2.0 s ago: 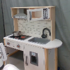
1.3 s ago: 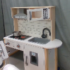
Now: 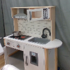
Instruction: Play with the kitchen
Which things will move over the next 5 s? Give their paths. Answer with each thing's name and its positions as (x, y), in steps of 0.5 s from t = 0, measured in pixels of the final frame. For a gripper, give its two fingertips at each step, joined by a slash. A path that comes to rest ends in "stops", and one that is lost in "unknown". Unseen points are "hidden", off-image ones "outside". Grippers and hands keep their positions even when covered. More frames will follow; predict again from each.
robot gripper: (2, 38)/(5, 45) (0, 38)/(3, 45) outside outside outside outside outside outside outside outside outside

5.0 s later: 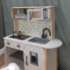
white oven door with window: (1, 61) (1, 61) (1, 61) (2, 62) (5, 62) (7, 62) (10, 62) (12, 62) (13, 61) (15, 60) (15, 60)
robot gripper: outside outside outside outside outside (8, 55)/(9, 62) (11, 55)/(12, 62) (14, 54)/(14, 61) (15, 53)/(16, 60) (17, 52)/(17, 59) (14, 52)/(14, 59)

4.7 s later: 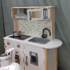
robot gripper: (18, 52)/(17, 59) (12, 52)/(12, 59) (8, 50)/(9, 57) (5, 46)/(6, 54) (2, 44)/(4, 52) (1, 43)/(3, 50) (0, 42)/(4, 49) (1, 42)/(6, 47) (3, 42)/(7, 47) (6, 41)/(9, 47) (7, 42)/(10, 48)

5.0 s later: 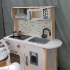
robot gripper: (7, 42)/(10, 48) (8, 41)/(10, 47) (8, 41)/(10, 47) (8, 42)/(10, 45) (7, 42)/(9, 45) (7, 42)/(9, 44) (7, 43)/(10, 44) (7, 43)/(10, 44) stops

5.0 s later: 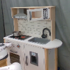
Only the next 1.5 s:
robot gripper: (7, 43)/(10, 44) (4, 44)/(8, 45) (2, 45)/(7, 46) (0, 45)/(5, 47)

